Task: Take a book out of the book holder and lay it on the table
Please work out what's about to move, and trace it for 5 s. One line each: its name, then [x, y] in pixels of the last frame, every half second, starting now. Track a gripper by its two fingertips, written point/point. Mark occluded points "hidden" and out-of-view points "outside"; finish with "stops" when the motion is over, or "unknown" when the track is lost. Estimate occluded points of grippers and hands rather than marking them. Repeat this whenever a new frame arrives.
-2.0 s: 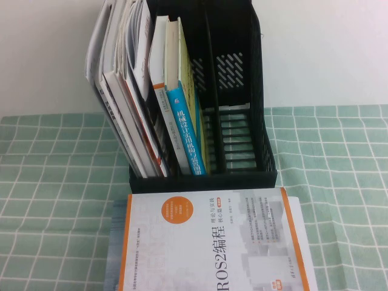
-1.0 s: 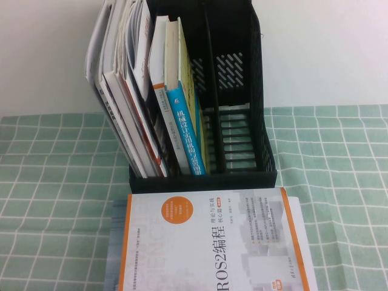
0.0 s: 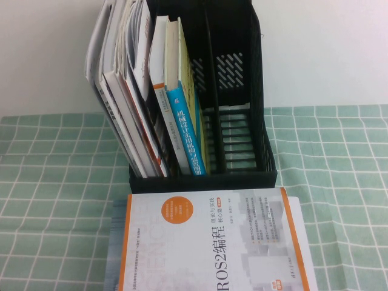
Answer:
robot's left gripper: outside outside outside outside outside outside outside outside outside outside [128, 102]/[128, 102]

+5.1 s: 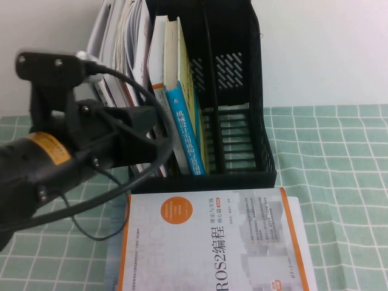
yellow book with blue spine: [186, 100] [186, 100] [186, 100] [186, 100] [189, 98] [200, 96] [209, 91] [230, 77] [267, 56] [292, 64] [239, 139]
robot's left gripper: [160, 106]/[160, 106] [196, 97]/[196, 97] [166, 85]/[166, 85] [165, 85]/[165, 85] [165, 87]/[165, 87] [165, 88]/[165, 88] [165, 98]/[165, 98] [154, 84]/[154, 84] [142, 80]/[142, 80] [111, 133]/[111, 133] [59, 185]/[59, 185]
robot's right gripper: outside [290, 156]/[290, 155] [201, 141]/[216, 125] [177, 128]/[199, 107] [179, 130]/[199, 111] [193, 128]/[211, 114] [209, 127]/[225, 117] [231, 67]/[250, 54] outside [271, 4]/outside [218, 155]/[225, 133]

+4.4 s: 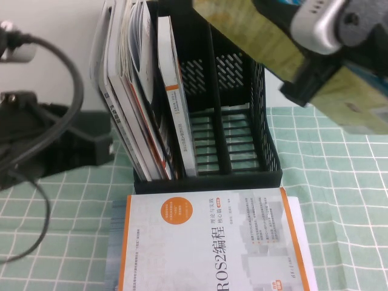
yellow book with blue spine: [303, 49] [250, 124] [197, 199] [200, 209] [202, 219] [206, 228] [211, 236] stops
robot's left gripper: [116, 115]/[116, 115] [66, 169]/[66, 169] [39, 227]/[39, 227] [38, 229]/[38, 229] [38, 229]/[38, 229] [39, 231]/[39, 231] [39, 231]/[39, 231] [22, 205]/[22, 205] [47, 172]/[47, 172] [60, 194]/[60, 194] [60, 194]/[60, 194]
robot's right gripper: outside [222, 126]/[231, 104] [177, 210]/[178, 189] [172, 229]/[170, 210] [160, 249]/[158, 227] [154, 285]/[155, 237] [186, 137]/[188, 129] outside outside outside outside

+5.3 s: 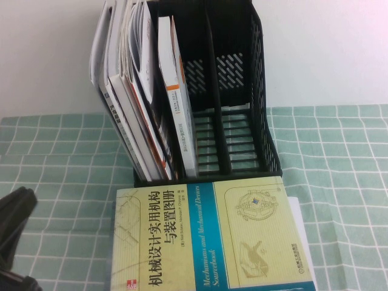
robot's left gripper: [40, 195]/[40, 195] outside outside outside stops

